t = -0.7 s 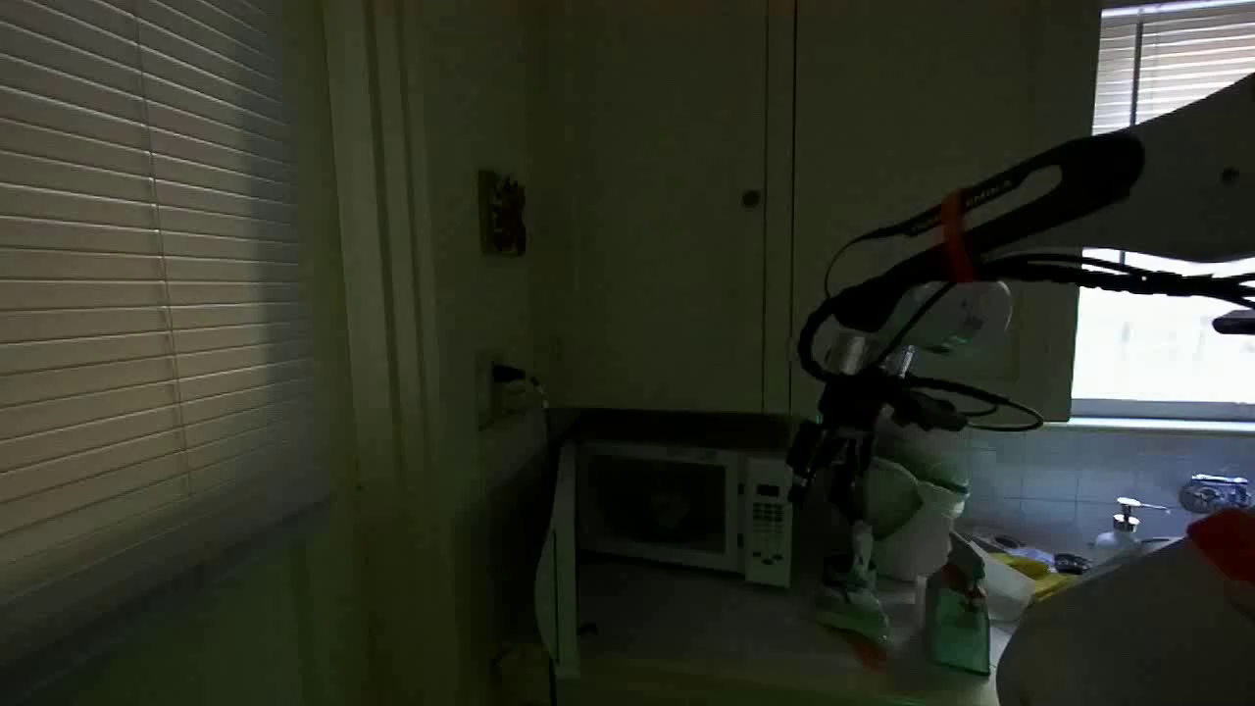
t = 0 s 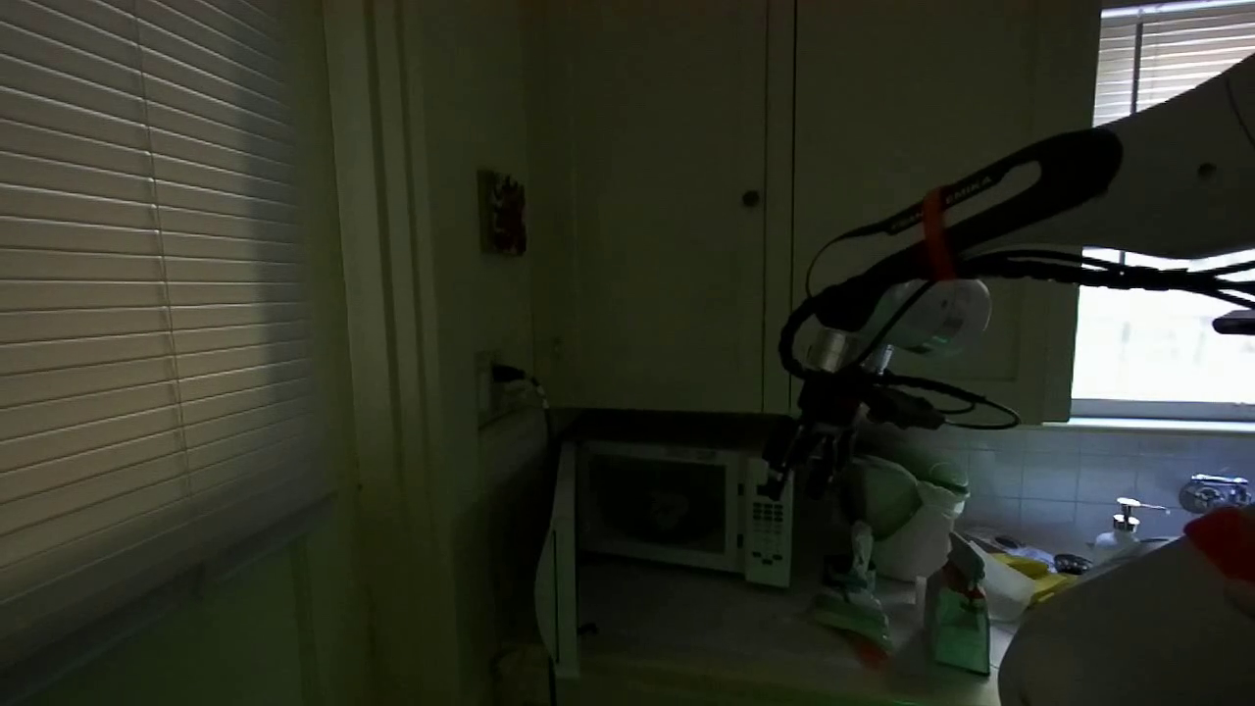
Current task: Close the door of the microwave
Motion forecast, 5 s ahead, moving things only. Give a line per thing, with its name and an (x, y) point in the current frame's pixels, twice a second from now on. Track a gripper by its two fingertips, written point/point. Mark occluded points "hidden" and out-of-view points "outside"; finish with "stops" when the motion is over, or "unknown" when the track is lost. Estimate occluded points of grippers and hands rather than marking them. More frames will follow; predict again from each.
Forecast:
white microwave door: (561, 551) (561, 551) (561, 551) (561, 551) (561, 551) (561, 551) (573, 550) (595, 548) (617, 542) (633, 533) (643, 526)
gripper: (813, 498)/(775, 500) (733, 482)/(689, 489) (686, 479)/(640, 488) (642, 480)/(594, 483) (610, 491)/(561, 493) (596, 503)/(545, 503) (621, 504)/(570, 507) (649, 504)/(598, 512) (688, 490)/(638, 499) (730, 477)/(681, 486) (755, 481)/(706, 487)

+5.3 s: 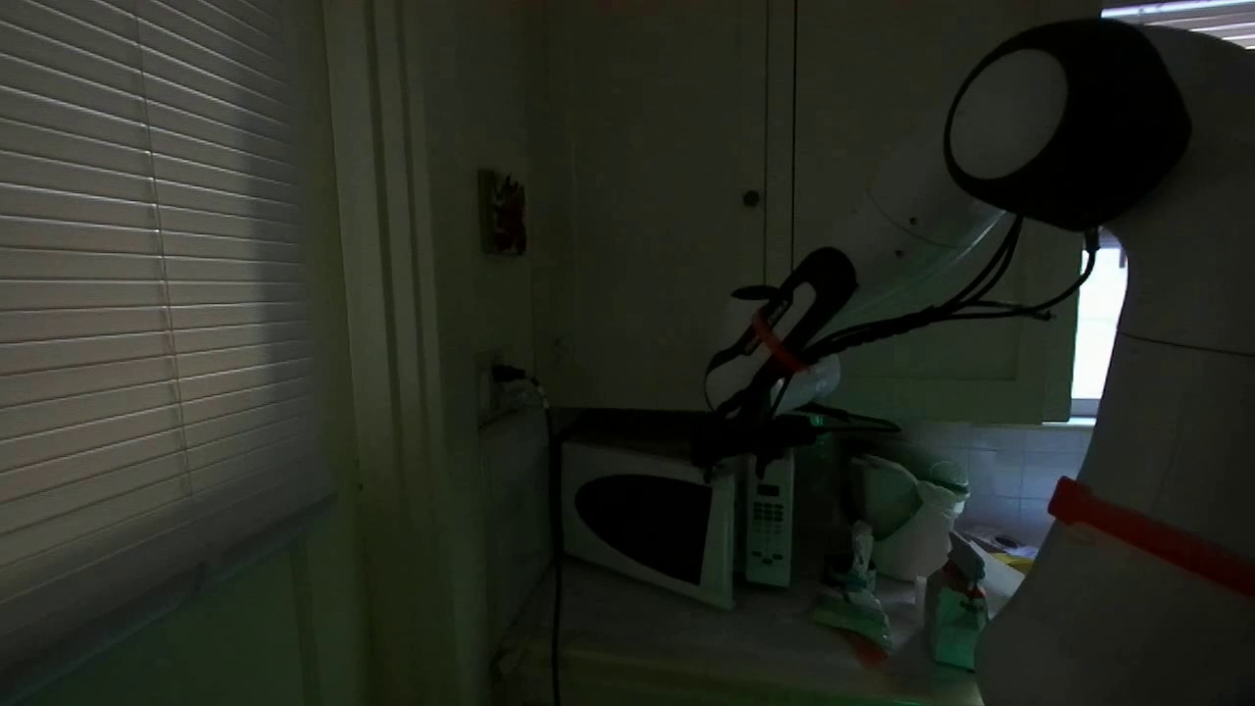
gripper: (758, 476)/(710, 481) (763, 481)/(713, 482) (756, 483)/(705, 485) (723, 475)/(700, 475) (722, 471)/(721, 471) (725, 475)/(725, 475) (729, 470)/(728, 470) (722, 467)/(716, 466) (720, 494)/(685, 487) (728, 517)/(675, 508) (756, 496)/(701, 492)

